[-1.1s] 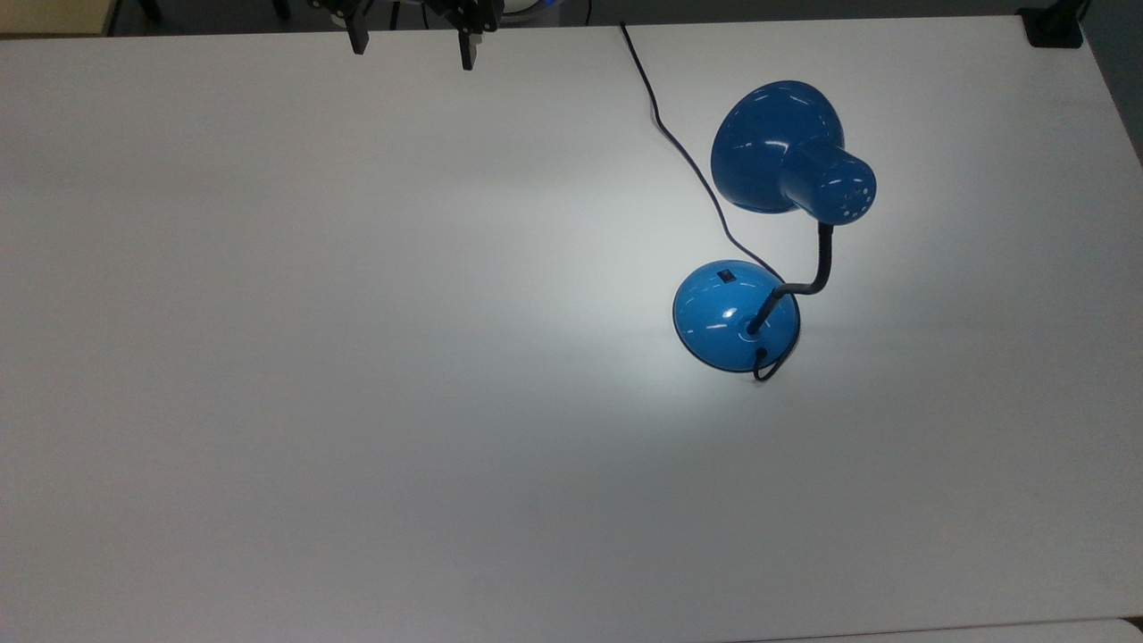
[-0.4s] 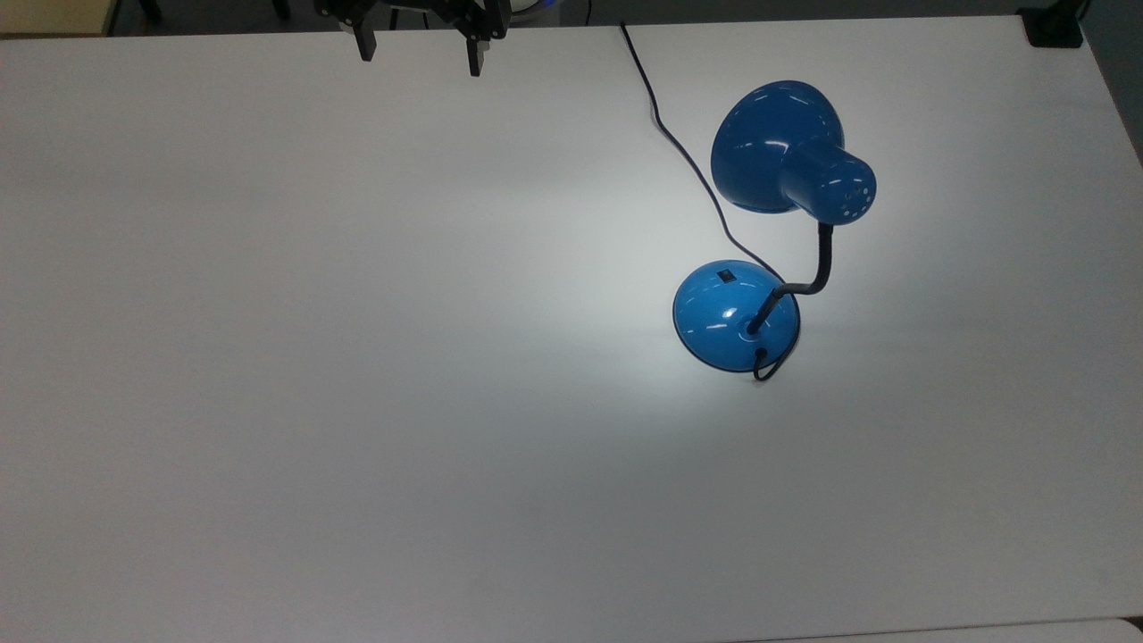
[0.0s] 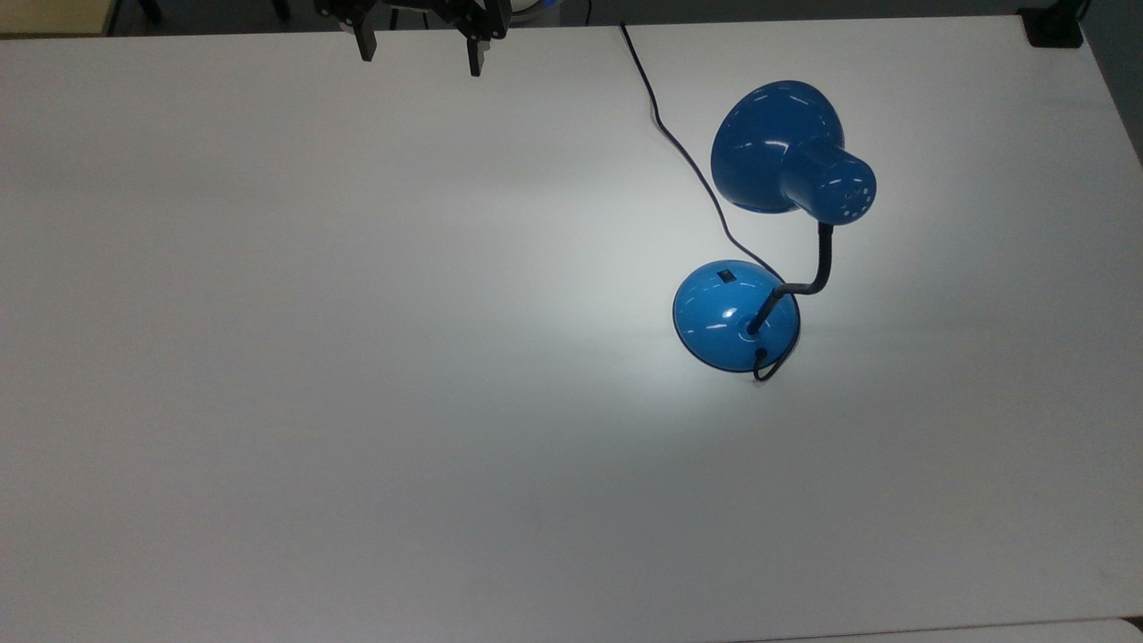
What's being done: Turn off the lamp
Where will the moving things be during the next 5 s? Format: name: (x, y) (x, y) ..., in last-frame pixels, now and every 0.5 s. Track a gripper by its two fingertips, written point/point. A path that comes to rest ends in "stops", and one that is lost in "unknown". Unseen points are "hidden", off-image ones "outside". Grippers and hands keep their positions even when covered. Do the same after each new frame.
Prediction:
gripper: (373, 50)/(471, 66) (376, 53)/(476, 60) (434, 52)/(531, 42) (526, 69)/(597, 53) (625, 116)/(626, 115) (693, 191)/(694, 191) (713, 245)/(714, 245) (717, 257)/(718, 257) stops

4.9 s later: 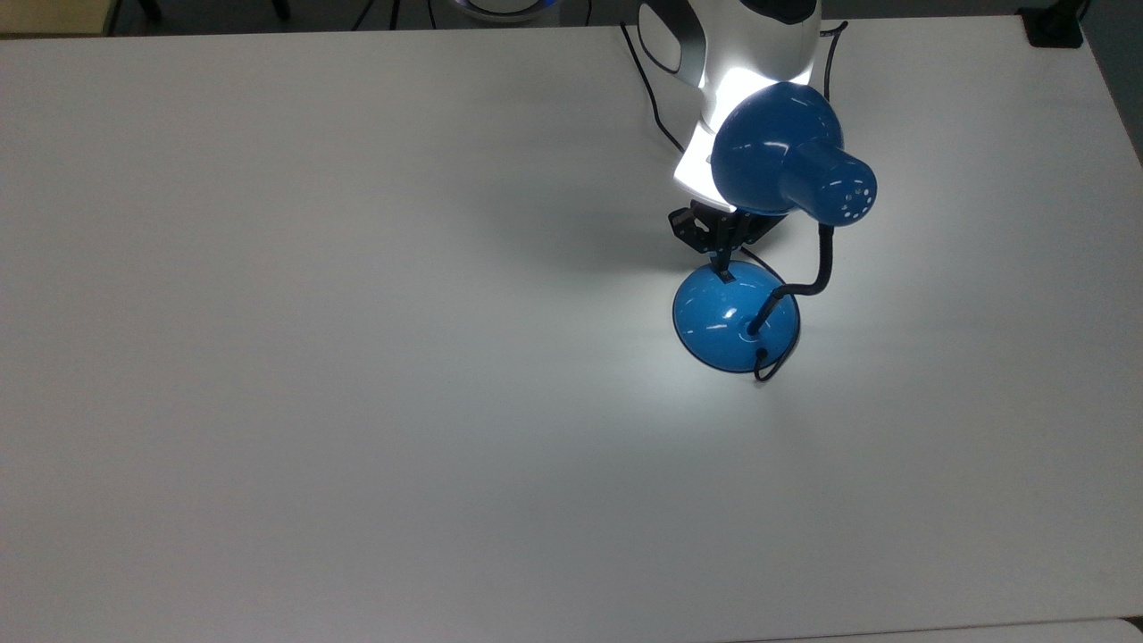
gripper: (720, 265)/(721, 265) (718, 267)/(718, 267) (717, 269)/(717, 269) (714, 271)/(715, 271) (718, 272)/(718, 272) (720, 272)/(721, 272) (719, 273)/(720, 272) (708, 223)/(709, 223) (623, 109)/(675, 105) (463, 61)/(557, 74) (392, 59)/(490, 78)

